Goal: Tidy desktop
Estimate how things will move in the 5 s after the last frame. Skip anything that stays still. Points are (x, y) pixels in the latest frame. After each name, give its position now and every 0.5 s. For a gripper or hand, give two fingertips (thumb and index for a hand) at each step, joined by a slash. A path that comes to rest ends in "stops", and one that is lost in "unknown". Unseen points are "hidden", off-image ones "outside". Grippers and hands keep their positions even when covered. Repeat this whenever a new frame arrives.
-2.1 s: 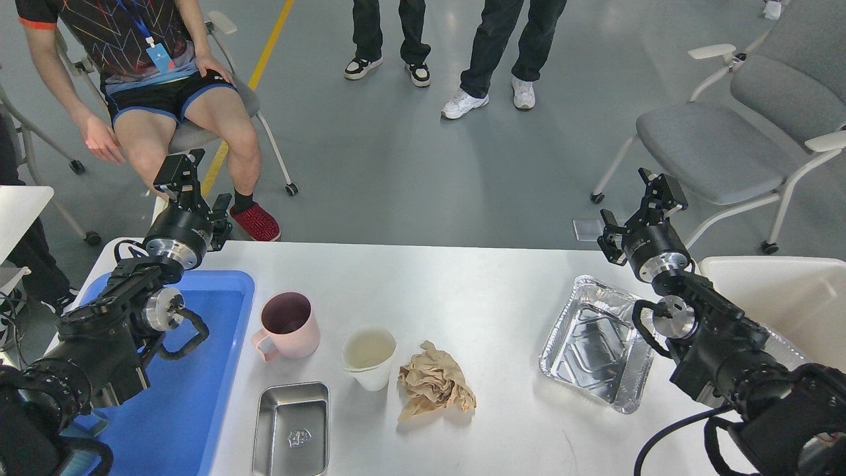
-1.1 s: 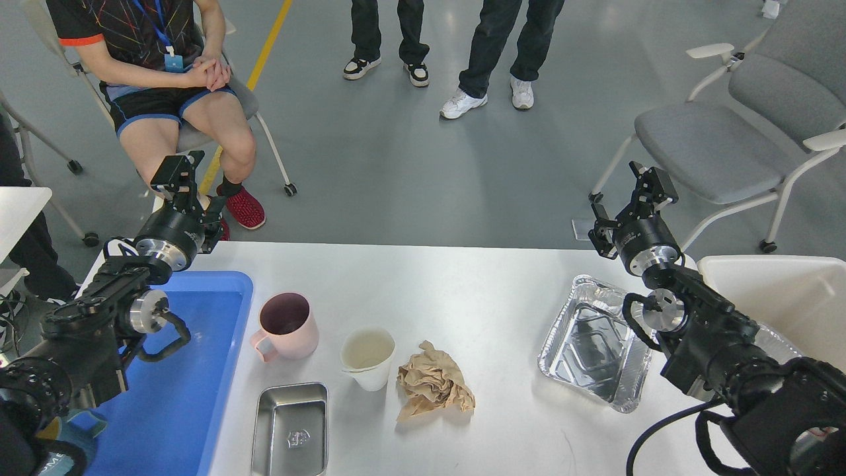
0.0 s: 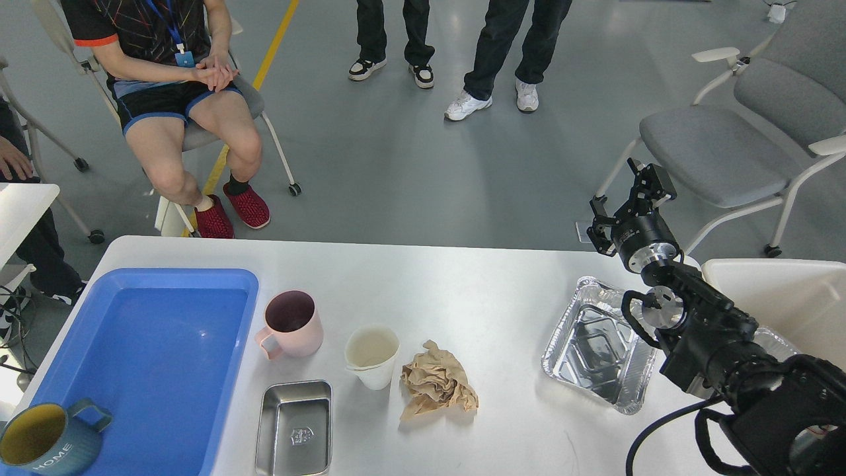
pink mug: (287, 327) (287, 327) (287, 327) (287, 327) (287, 327) (287, 327) (287, 327) (287, 326) (290, 320) (270, 309) (198, 289)
hand on the left: (214, 67)/(231, 77) (206, 61)/(223, 71) (194, 50)/(211, 59) (204, 64)/(220, 73) stops
hand on the right: (204, 65)/(215, 87) (195, 61)/(207, 82) (185, 52)/(197, 73) (193, 62)/(203, 86) stops
robot's left gripper: outside outside (193, 252)/(157, 268) (274, 289)/(238, 300) (281, 286)/(244, 295) (283, 295)/(245, 302) (294, 304)/(264, 309) (278, 306)/(270, 306) (269, 314)/(269, 314) (263, 298)/(263, 298) (169, 283)/(169, 283)

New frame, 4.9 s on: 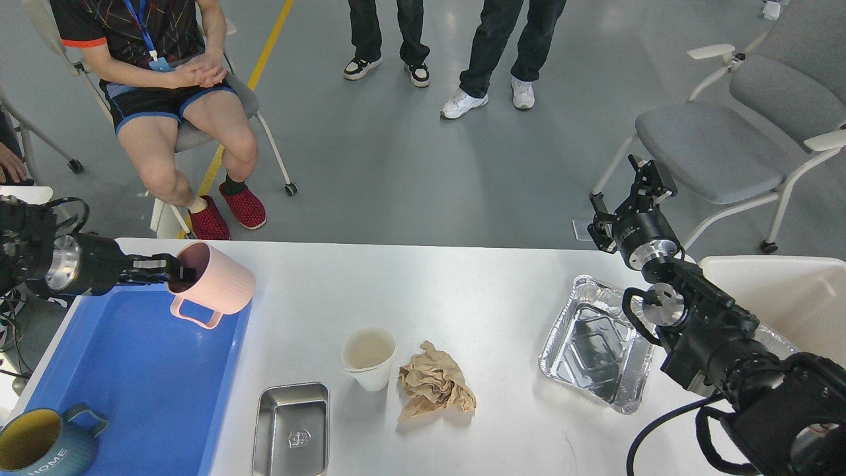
pink mug: (213, 283) (179, 328) (159, 378) (144, 422) (153, 426) (158, 425) stops
hand on the left: (205, 63)/(222, 73) (182, 77)/(193, 88) (149, 95)/(152, 108) (134, 107)/(130, 118) (200, 70)/(210, 82) (206, 64)/(215, 78) (207, 60)/(216, 73) (200, 54)/(207, 73) (188, 34)/(202, 49) (207, 36)/(220, 50) (206, 37)/(218, 51)
hand on the right: (196, 62)/(206, 83) (203, 66)/(213, 86) (211, 72)/(220, 89) (218, 77)/(226, 91) (224, 77)/(236, 92) (220, 77)/(231, 93) (216, 76)/(226, 92) (207, 71)/(216, 87) (186, 41)/(190, 62) (204, 41)/(211, 61) (204, 42)/(209, 63)
robot's left gripper: (187, 275)/(187, 275) (152, 307)/(152, 307) (124, 368)/(124, 368) (125, 409)/(124, 409) (136, 409)/(122, 409) (150, 406)/(116, 405) (155, 401)/(123, 401) (71, 348)/(36, 353) outside outside (182, 318)/(147, 319)
robot's right gripper: (628, 154)/(594, 193) (628, 152)/(594, 190) (626, 152)/(592, 190) (625, 152)/(592, 190) (623, 152)/(589, 191) (624, 152)/(590, 191) (623, 148)/(589, 187) (623, 146)/(589, 185) (615, 142)/(581, 181) stops

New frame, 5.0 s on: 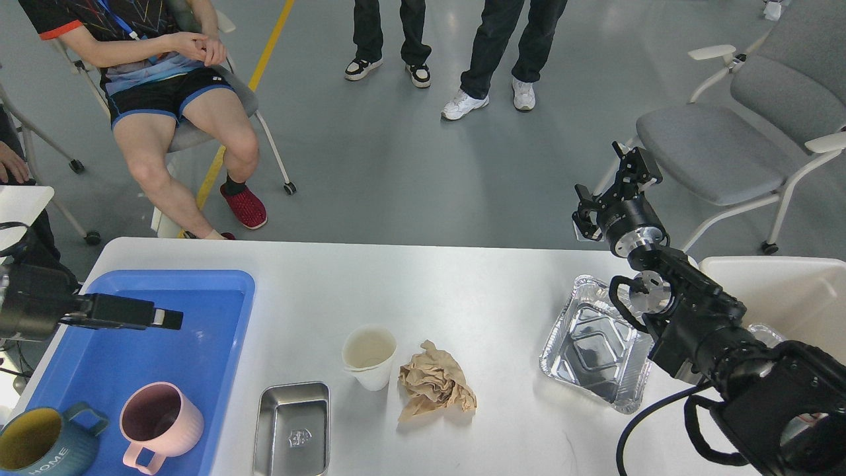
small rectangular steel tray: (292, 430) (292, 430) (292, 430) (292, 430) (293, 430) (297, 431) (301, 434) (293, 436) (301, 430) (297, 414) (292, 394)
hand on the left: (206, 37)/(218, 52) (205, 33)/(217, 48) (199, 34)/(213, 48) (187, 43)/(197, 57) (118, 82)/(113, 98) (124, 83)/(122, 100) (118, 101)/(113, 118) (115, 94)/(111, 109) (114, 85)/(108, 104) (112, 91)/(108, 110) (109, 98)/(108, 116)
hand on the right: (204, 42)/(209, 63) (199, 39)/(205, 60) (194, 40)/(199, 61) (184, 49)/(191, 69) (136, 80)/(142, 97) (140, 71)/(148, 83) (134, 73)/(142, 87) (126, 70)/(140, 88) (127, 84)/(165, 106) (142, 89)/(168, 108) (162, 95)/(172, 110)
robot's left gripper: (188, 319)/(154, 320) (279, 368)/(247, 365) (304, 393)/(271, 388) (280, 413)/(247, 407) (291, 420)/(260, 413) (296, 424)/(277, 418) (290, 425)/(284, 422) (284, 420)/(281, 418) (289, 407)/(285, 406) (293, 425)/(293, 425) (290, 399)/(290, 399)

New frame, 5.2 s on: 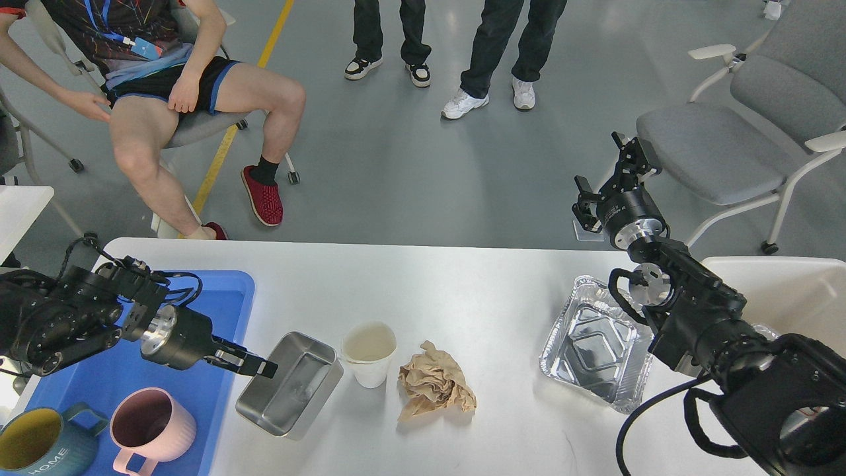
small rectangular steel tray: (290, 385) (276, 353) (262, 331) (252, 316) (228, 290) (206, 277) (188, 292) (179, 307) (176, 311) hidden hidden
hand on the left: (108, 102)/(108, 119) (120, 115)/(121, 127) (121, 123)/(125, 137) (129, 102)/(131, 117) (159, 41)/(162, 57) (169, 18)/(173, 33) (165, 17)/(170, 32) (152, 10)/(160, 27) outside outside outside
hand on the right: (172, 98)/(174, 111) (189, 114)/(189, 125) (187, 119)/(186, 131) (169, 86)/(172, 99) (158, 39)/(156, 55) (159, 23)/(154, 39) (162, 23)/(156, 38) (157, 22)/(149, 34) (148, 20)/(137, 32) stops
robot's left gripper: (276, 368)/(275, 368) (259, 336)/(258, 336) (246, 316)/(246, 316) (236, 296)/(235, 296) (211, 277)/(210, 277) (179, 270)/(178, 270) (166, 289)/(164, 290) (151, 301)/(133, 303) (166, 266)/(124, 274) (217, 167)/(193, 194) (190, 166)/(212, 208)

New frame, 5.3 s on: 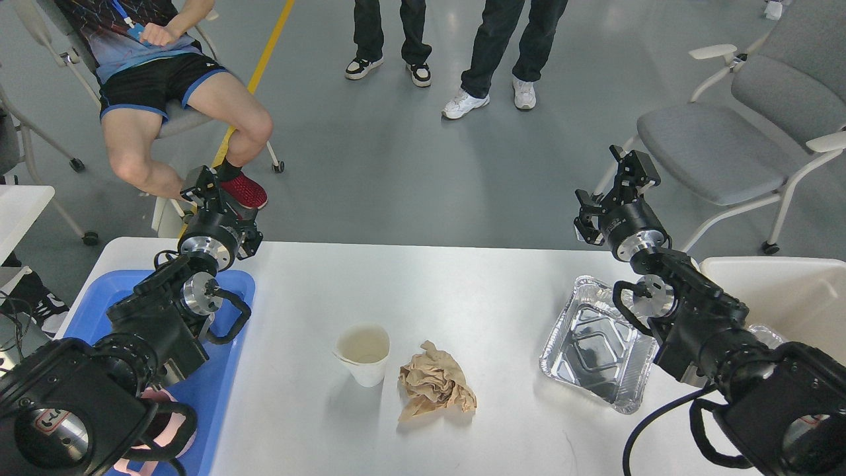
hand on the left: outside outside (20, 7)/(17, 20) (38, 7)/(36, 20) (72, 48)/(70, 63) (89, 71)/(87, 87) (107, 95)/(103, 111) stops
hand on the right: (152, 25)/(140, 38) (151, 29)/(139, 42) (152, 29)/(140, 42) (156, 29)/(146, 42) (166, 34)/(157, 48) (175, 42)/(171, 56) (184, 50)/(185, 65) (181, 54)/(183, 68) (183, 52)/(185, 66) (190, 54)/(198, 67) (192, 54)/(200, 67)
robot's left gripper: (225, 167)/(256, 205) (268, 168)/(290, 211) (242, 161)/(269, 201) (238, 177)/(264, 215) (238, 183)/(262, 223) (240, 189)/(264, 228) (245, 194)/(268, 233) (243, 195)/(266, 233) (253, 196)/(276, 235) stops
robot's right gripper: (611, 145)/(580, 185) (608, 152)/(582, 193) (603, 163)/(583, 206) (666, 187)/(662, 230) (815, 239)/(825, 284) outside (774, 286)/(808, 316) (674, 305)/(709, 323) (638, 288)/(678, 297) (639, 298)/(679, 306) (635, 298)/(675, 306)

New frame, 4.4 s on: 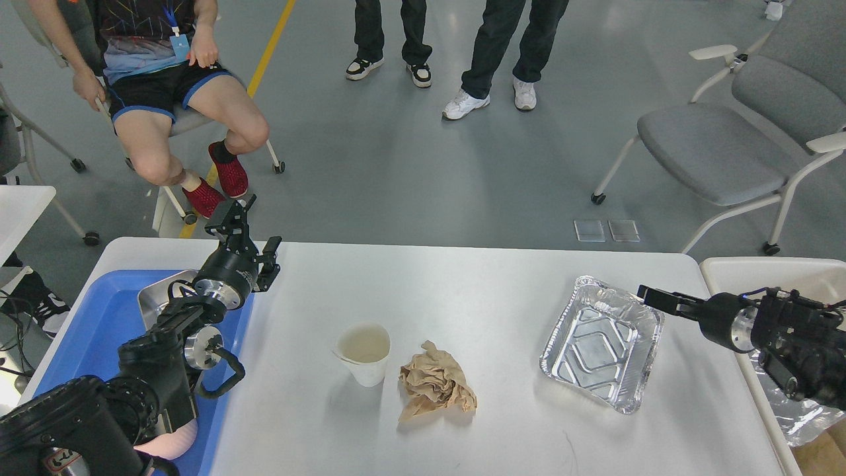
hand on the left: (104, 95)/(100, 111) (104, 94)/(100, 110) (108, 95)/(104, 111) (135, 119)/(130, 135) (161, 142)/(155, 158) (176, 158)/(170, 174) (183, 164)/(177, 180) (179, 161)/(173, 177) (154, 148)/(148, 164) (130, 139)/(125, 155) (115, 138)/(110, 154)
hand on the right: (190, 54)/(198, 67) (190, 54)/(198, 67) (202, 50)/(209, 64) (241, 79)/(251, 93) (329, 134)/(344, 150) (494, 235)/(518, 246) (534, 261)/(551, 270) (414, 213)/(428, 226) (278, 107)/(293, 122) (244, 78)/(257, 90) (219, 61)/(231, 73)
robot's right gripper: (637, 290)/(677, 298) (638, 300)/(678, 307) (611, 292)/(652, 296) (597, 284)/(638, 285) (590, 286)/(631, 284) (587, 292)/(629, 286) (590, 292)/(632, 286) (630, 309)/(674, 305) (631, 321)/(668, 319) (638, 327)/(656, 325) (645, 327)/(661, 326)

